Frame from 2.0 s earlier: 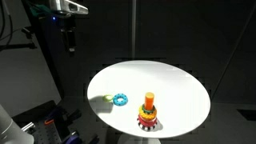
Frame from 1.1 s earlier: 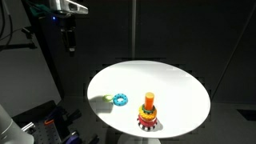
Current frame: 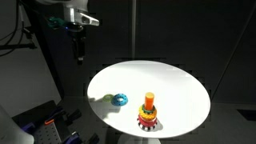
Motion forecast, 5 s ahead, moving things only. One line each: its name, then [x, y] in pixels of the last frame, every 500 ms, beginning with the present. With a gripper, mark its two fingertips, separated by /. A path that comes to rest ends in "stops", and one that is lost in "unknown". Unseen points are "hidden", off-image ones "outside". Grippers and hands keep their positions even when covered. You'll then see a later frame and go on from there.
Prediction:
gripper: [79, 65]/[76, 60] [94, 74]/[90, 68] [102, 78]/[98, 71] [103, 77]/[99, 70] [107, 81]/[103, 75] [108, 89]/[104, 82] [108, 95]/[104, 87] [108, 98]/[105, 91] [109, 100]/[106, 92] stops

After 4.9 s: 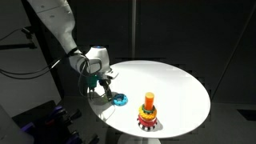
light green ring: [108, 98] [109, 96] [110, 94] [113, 87] [119, 86] [125, 86] [132, 87] [138, 89] [145, 92] [149, 96] [149, 95]
gripper: [110, 101]/[107, 93] [110, 101]/[107, 95] [111, 99]/[109, 93] [114, 90]/[112, 84] [119, 89]/[117, 83] [126, 91]/[124, 84] [132, 94]/[131, 85] [139, 95]/[138, 85] [145, 98]/[144, 88] [149, 103]/[149, 93] [149, 102]/[149, 91]

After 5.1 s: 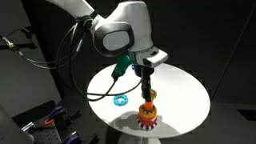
light green ring: [149, 94] [149, 94] [148, 94] [144, 96] [148, 106] [149, 107] [148, 107] [147, 106] [147, 105] [145, 103] [142, 100]
ring stacking toy with orange peg: [148, 113] [148, 113] [146, 112] [145, 111] [148, 113] [148, 112] [147, 112] [147, 111] [146, 111] [145, 108] [141, 105]
gripper: [149, 102]/[149, 91] [149, 101]/[149, 90] [147, 101]/[147, 90] [143, 102]/[144, 92] [139, 103]/[140, 90] [139, 102]/[139, 89] [142, 102]/[142, 88] [146, 104]/[147, 91] [149, 102]/[148, 96] [147, 100]/[146, 93] [144, 95]/[143, 90]

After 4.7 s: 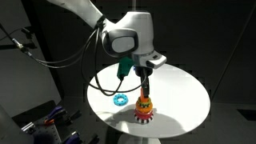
light green ring: [144, 102] [139, 98] [134, 95] [130, 92] [126, 89] [124, 88] stops
blue dotted ring: [120, 100] [120, 99] [119, 98] [117, 97] [114, 95] stops
ring stacking toy with orange peg: [144, 107] [139, 103] [134, 100] [130, 96] [126, 93] [124, 92] stops
gripper: [146, 98]/[145, 92] [142, 94]/[141, 88] [136, 90]/[135, 85] [131, 87]/[130, 82] [127, 84]/[126, 80] [125, 84]/[124, 80] [124, 85]/[121, 76] [121, 86]/[117, 78] [122, 87]/[117, 79] [122, 88]/[117, 80] [124, 90]/[118, 83]

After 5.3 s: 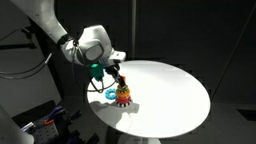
light green ring: [123, 88] [123, 88] [124, 88] [124, 88] [125, 84] [125, 79] [125, 75] [127, 73] [127, 83] [128, 93] [129, 103]
gripper: [124, 90]/[118, 83] [125, 91]/[119, 84] [125, 91]/[119, 84] [125, 91]/[121, 85] [126, 88]/[122, 82] [126, 82]/[122, 77] [126, 77]/[122, 72] [127, 76]/[123, 71] [129, 83]/[126, 77] [130, 96]/[127, 88] [128, 108]/[126, 99]

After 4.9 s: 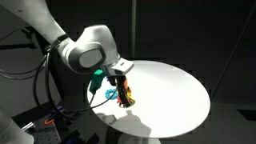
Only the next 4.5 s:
light green ring: [128, 102] [129, 107] [131, 110] [133, 116] [132, 123] [134, 125] stops
gripper: [128, 106]/[126, 97] [128, 113]/[127, 103] [131, 116]/[128, 106] [133, 120]/[130, 109] [133, 118]/[129, 106] [131, 108]/[127, 97] [126, 101]/[122, 91] [120, 96]/[116, 87] [122, 95]/[117, 85] [120, 93]/[114, 85]

